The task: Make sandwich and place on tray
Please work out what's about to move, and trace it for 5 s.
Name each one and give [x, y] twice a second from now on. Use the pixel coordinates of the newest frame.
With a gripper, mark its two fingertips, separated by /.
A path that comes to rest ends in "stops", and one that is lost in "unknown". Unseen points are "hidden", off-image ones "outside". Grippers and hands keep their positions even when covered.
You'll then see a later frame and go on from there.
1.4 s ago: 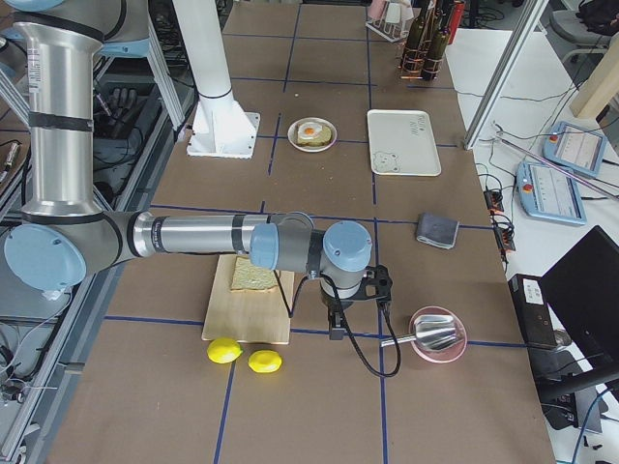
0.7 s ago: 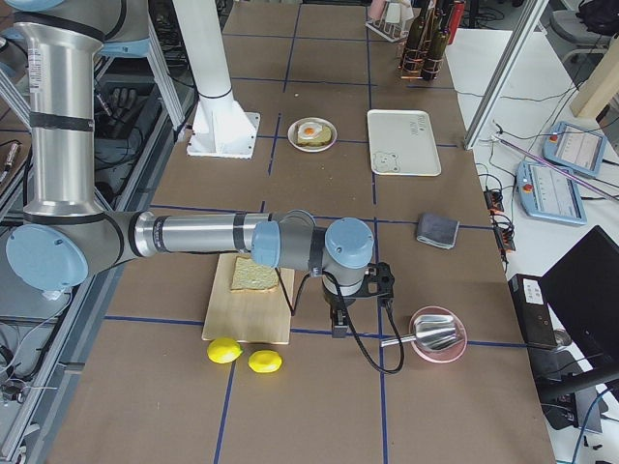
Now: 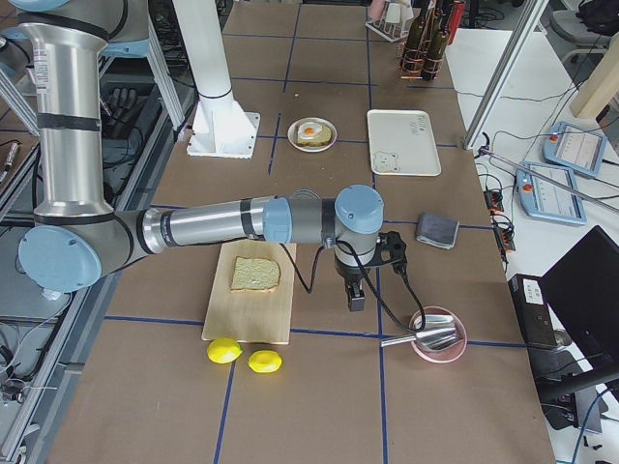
plain bread slice: [255, 274] [255, 274] [255, 274] [255, 274] [255, 274] [255, 274] [255, 274] [255, 274] [255, 274] [255, 273] [260, 261]
robot's left gripper: outside/[361, 7] [373, 25]/[363, 31] [369, 47]/[362, 53] [364, 55]/[359, 61] [362, 56]/[358, 62] [359, 62]/[356, 67] stops
robot's right gripper: [346, 273]/[352, 307] [342, 253]/[349, 286] [330, 250]/[332, 282] [312, 249]/[310, 279] [287, 252]/[283, 282] [268, 271]/[265, 300] [261, 273]/[257, 300] [253, 277]/[249, 303] [250, 282]/[247, 299] [249, 283]/[248, 297] [249, 287]/[248, 293]

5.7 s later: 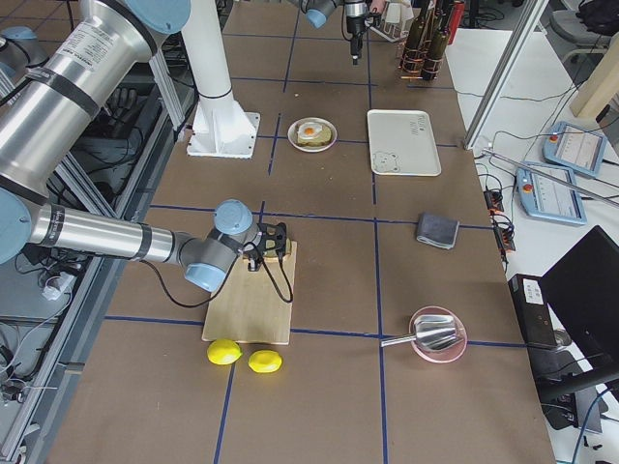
plain bread slice: [267, 243] [291, 204] [315, 165] [332, 134] [324, 132] [316, 129] stops
robot's left gripper: [357, 62]/[354, 67] [357, 63]/[354, 68] [357, 63]/[354, 69] [356, 64]/[353, 69] [356, 64]/[353, 69] [356, 64]/[353, 69] [356, 65]/[353, 70] [346, 78]/[345, 83] [324, 100]/[325, 106] [311, 117]/[311, 121] [307, 121]/[307, 125]
robot's right gripper: [260, 257]/[260, 262] [287, 221]/[287, 223] [323, 167]/[322, 168] [317, 132]/[317, 133] [305, 129]/[305, 130] [305, 131]/[304, 133] [309, 126]/[308, 137] [324, 120]/[321, 140] [333, 129]/[333, 148] [341, 139]/[342, 159] [343, 143]/[345, 163]

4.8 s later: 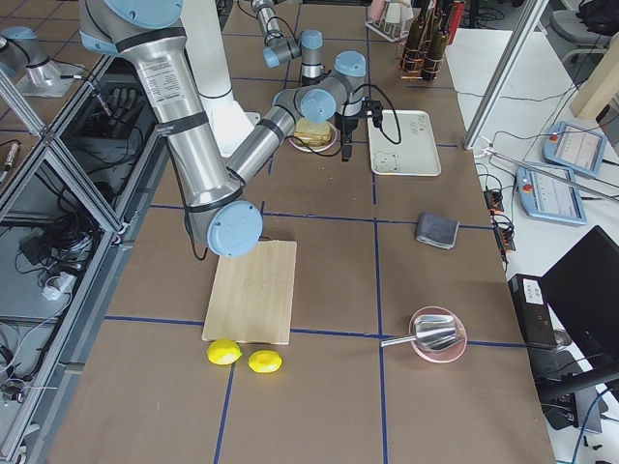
plain bread slice: [312, 128] [312, 128] [314, 128] [315, 129] [345, 126] [377, 121] [395, 123] [406, 128] [410, 131] stops
white plate with egg toast: [312, 134] [312, 134] [313, 135] [314, 136] [344, 133] [376, 129] [394, 131] [405, 135] [409, 138] stops
robot's left gripper: [309, 120]/[309, 124] [307, 123]/[306, 126] [307, 125]/[307, 125] [311, 121]/[311, 121] [331, 111]/[331, 111] [358, 117]/[359, 117] [378, 125]/[379, 125] [385, 129]/[386, 129] [381, 128]/[388, 128] [368, 111]/[381, 112] [367, 78]/[372, 83]
robot's right gripper: [343, 142]/[344, 162] [344, 143]/[345, 163] [345, 146]/[346, 166] [348, 157]/[350, 178] [349, 187]/[355, 209] [352, 226]/[360, 252] [358, 249]/[364, 278] stops

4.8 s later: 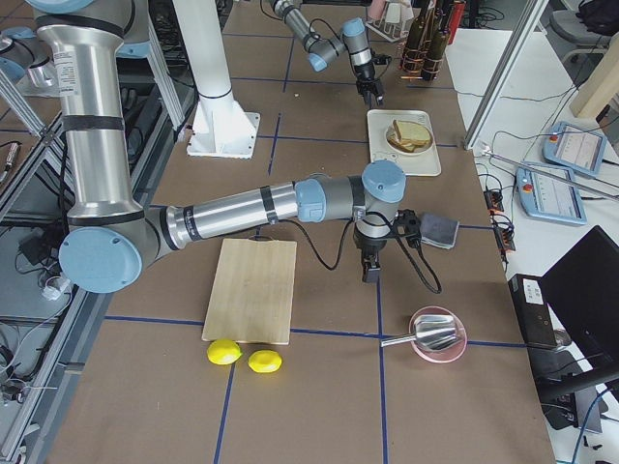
robot's left gripper: [366, 97]/[375, 99] [372, 54]/[374, 61] [379, 11]/[374, 22] outside/[362, 2] outside/[354, 3] outside/[347, 1] outside/[343, 3] stops
robot's right gripper: [361, 249]/[366, 279] [362, 251]/[368, 281] [360, 257]/[365, 288] [357, 262]/[360, 295] [353, 264]/[354, 297] [350, 267]/[351, 300] [349, 269]/[349, 303] [344, 276]/[342, 311] [335, 287]/[331, 322] [334, 294]/[330, 329] [334, 294]/[330, 330]

